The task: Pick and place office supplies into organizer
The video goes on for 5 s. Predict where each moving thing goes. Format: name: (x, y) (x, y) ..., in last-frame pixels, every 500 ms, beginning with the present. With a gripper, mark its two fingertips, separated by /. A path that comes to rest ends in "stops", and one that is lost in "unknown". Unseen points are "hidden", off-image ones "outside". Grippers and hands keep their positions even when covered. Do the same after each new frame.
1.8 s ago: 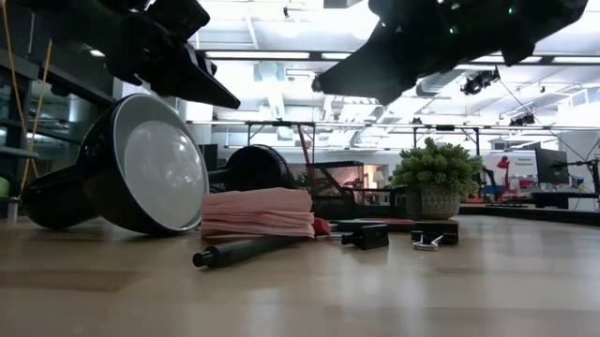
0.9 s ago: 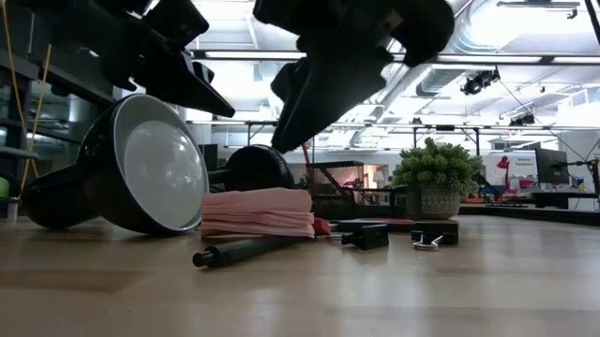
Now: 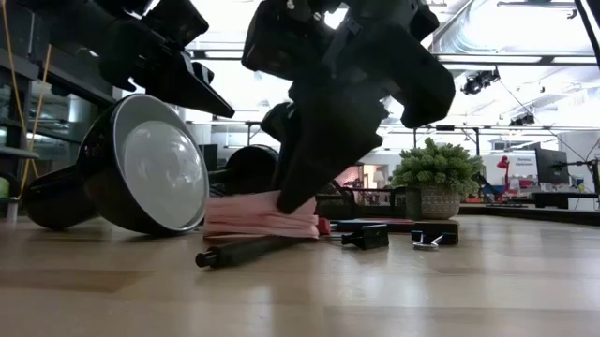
pink sticky note stack: (262, 216) (270, 178) (304, 139) (356, 127) (377, 157) (380, 171) (382, 182) (382, 197) (382, 209) stops
robot's right gripper: (281, 208)/(272, 207) (271, 184)/(271, 184) (326, 119)/(326, 119) (368, 107)/(368, 107) (379, 149)/(379, 149) (380, 169)/(380, 169) (382, 172)/(382, 172) (380, 173)/(383, 171) (348, 158)/(352, 158) (328, 138)/(326, 136) (367, 162)/(363, 162)

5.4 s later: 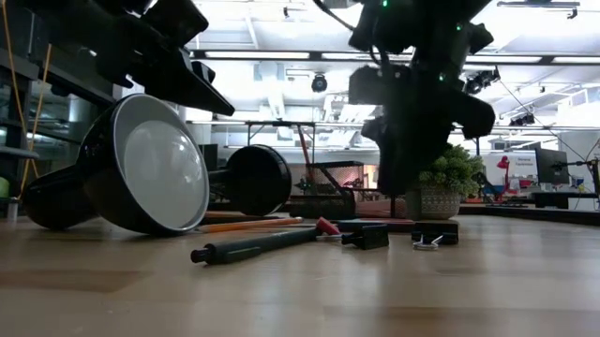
red and black scissors: (354, 226) (354, 226) (354, 226) (354, 226) (356, 226) (347, 205) (337, 166) (356, 113) (365, 102) (368, 119) (366, 127)
robot's right gripper: (389, 197)/(381, 196) (395, 204)/(386, 201) (395, 208)/(382, 204) (400, 227)/(387, 222) (400, 236)/(391, 233) (393, 219)/(389, 218) (393, 148)/(388, 146) (388, 78)/(385, 74) (395, 90)/(391, 85) (384, 103)/(378, 99) (374, 112)/(368, 108)

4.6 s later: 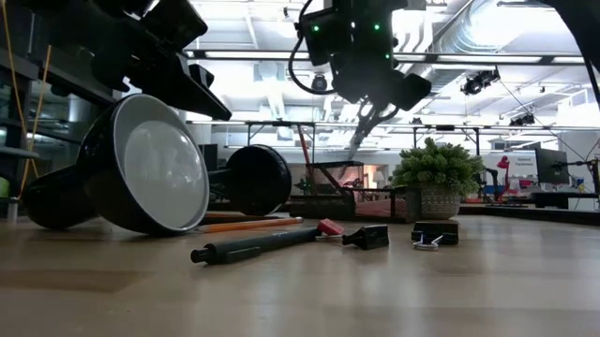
red and black scissors: (368, 123) (365, 128) (362, 133) (358, 142) (356, 153) stops
reddish pencil: (308, 164) (308, 164) (308, 164) (310, 164) (321, 165) (333, 166) stops
robot's right gripper: (383, 105)/(377, 101) (372, 113)/(366, 109) (372, 121)/(363, 115) (370, 120)/(364, 116) (365, 116)/(365, 116) (369, 100)/(369, 100) (405, 95)/(405, 95) (402, 104)/(402, 104) (410, 100)/(410, 100) (413, 64)/(413, 64) (413, 158)/(413, 158)

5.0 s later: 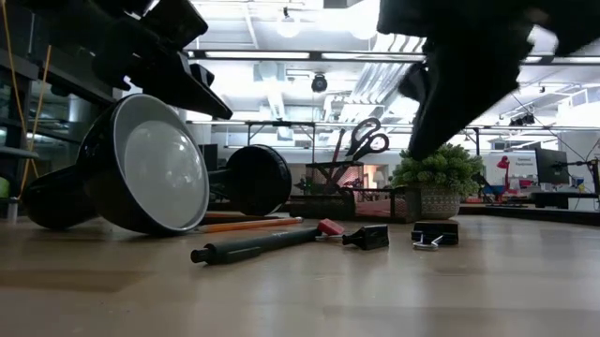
black pen: (257, 245) (257, 245) (257, 245) (257, 245) (257, 245) (257, 245) (279, 248) (285, 249) stops
robot's right gripper: (413, 158)/(413, 158) (406, 177)/(392, 174) (352, 160)/(345, 159) (330, 178)/(315, 172) (325, 201)/(308, 195) (329, 205)/(310, 201) (335, 230)/(316, 225) (348, 235)/(328, 231) (352, 258)/(331, 253) (348, 236)/(325, 232) (354, 242)/(331, 237)

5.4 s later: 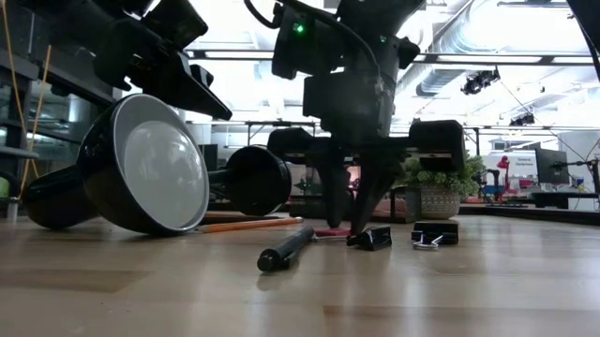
red eraser: (333, 232) (334, 220) (333, 203) (322, 169) (316, 167) hidden hidden hidden hidden hidden hidden
robot's left gripper: (232, 118)/(227, 116) (232, 118)/(227, 116) (230, 120)/(225, 119) (230, 120)/(225, 119) (230, 120)/(225, 119) (230, 120)/(225, 119) (230, 120)/(225, 119) (230, 120)/(225, 119) (229, 119)/(223, 118) (238, 80)/(228, 78) (248, 86)/(236, 83)
robot's right gripper: (354, 251)/(337, 248) (353, 238)/(339, 236) (352, 198)/(342, 196) (330, 161)/(325, 158) (328, 166)/(329, 163) (328, 172)/(330, 168) (329, 175)/(331, 170) (329, 153)/(332, 147) (359, 106)/(363, 99) (400, 93)/(405, 85) (456, 145)/(460, 138)

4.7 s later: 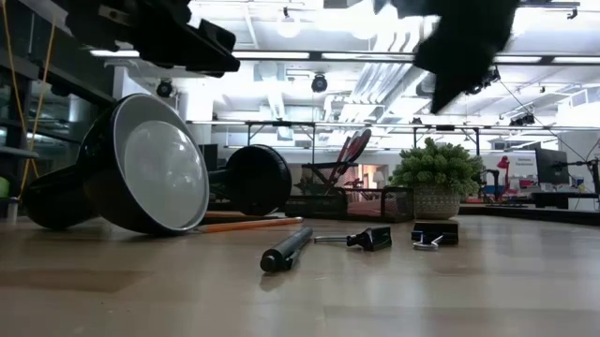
black desk lamp: (150, 171) (150, 171) (158, 172) (165, 172) stops
robot's left gripper: (239, 67)/(228, 64) (256, 90)/(240, 89) (294, 96)/(273, 102) (312, 121)/(295, 125) (261, 151)/(246, 152) (265, 122)/(256, 124) (252, 155)/(247, 154) (264, 153)/(262, 152) (278, 170)/(277, 169) (273, 187)/(273, 188) (267, 210)/(267, 211)
robot's right gripper: (434, 110)/(439, 102) (460, 149)/(463, 142) (483, 133)/(482, 126) (478, 126)/(477, 120) (476, 124)/(475, 118) (473, 122)/(473, 116) (471, 120)/(470, 113) (470, 120)/(469, 113) (471, 120)/(469, 114) (470, 120)/(469, 113) (457, 109)/(457, 103)

